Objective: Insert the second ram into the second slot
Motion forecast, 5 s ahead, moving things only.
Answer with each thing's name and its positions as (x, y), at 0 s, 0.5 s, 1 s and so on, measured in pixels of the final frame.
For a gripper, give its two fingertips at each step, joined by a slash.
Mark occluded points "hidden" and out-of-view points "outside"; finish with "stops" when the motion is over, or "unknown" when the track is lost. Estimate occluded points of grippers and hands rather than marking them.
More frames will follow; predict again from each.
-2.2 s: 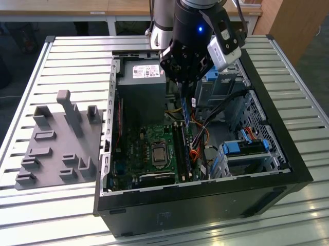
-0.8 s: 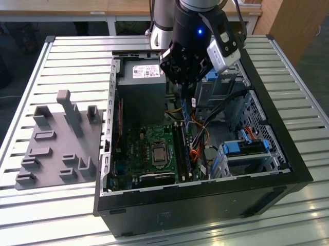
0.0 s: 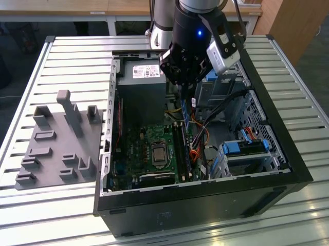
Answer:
blue RAM stick: (185, 112) (185, 113) (185, 113) (185, 114) (185, 115) (184, 116) (184, 117) (184, 118) (183, 119) (183, 121) (183, 122)
gripper: (183, 111)/(182, 111) (183, 111)/(182, 111) (183, 111)/(182, 111) (183, 112)/(182, 112) (182, 112)/(182, 112) (182, 113)/(182, 113) (182, 113)/(182, 113) (182, 114)/(182, 114) (182, 117)/(181, 117) stops

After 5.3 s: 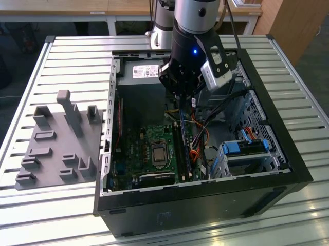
blue RAM stick: (182, 122) (182, 125) (182, 128) (182, 130) (182, 131) (182, 132) (182, 132) (182, 134) (181, 135) (181, 137) (181, 139)
gripper: (181, 119)/(180, 119) (181, 122)/(181, 122) (181, 125)/(180, 125) (180, 128)/(180, 128) (180, 130)/(180, 130) (180, 131)/(179, 131) (180, 131)/(179, 131) (180, 132)/(179, 132) (180, 134)/(179, 134) (179, 137)/(179, 137) (179, 139)/(178, 139)

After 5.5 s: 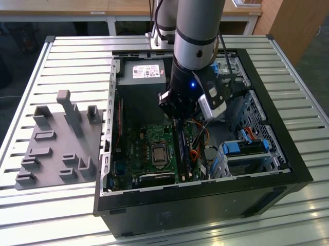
blue RAM stick: (181, 140) (180, 143) (180, 145) (180, 146) (180, 147) stops
gripper: (179, 140)/(178, 140) (179, 143)/(178, 143) (179, 146)/(178, 146) (179, 148)/(178, 148) (179, 149)/(178, 149) (179, 151)/(179, 151) (179, 153)/(179, 153) stops

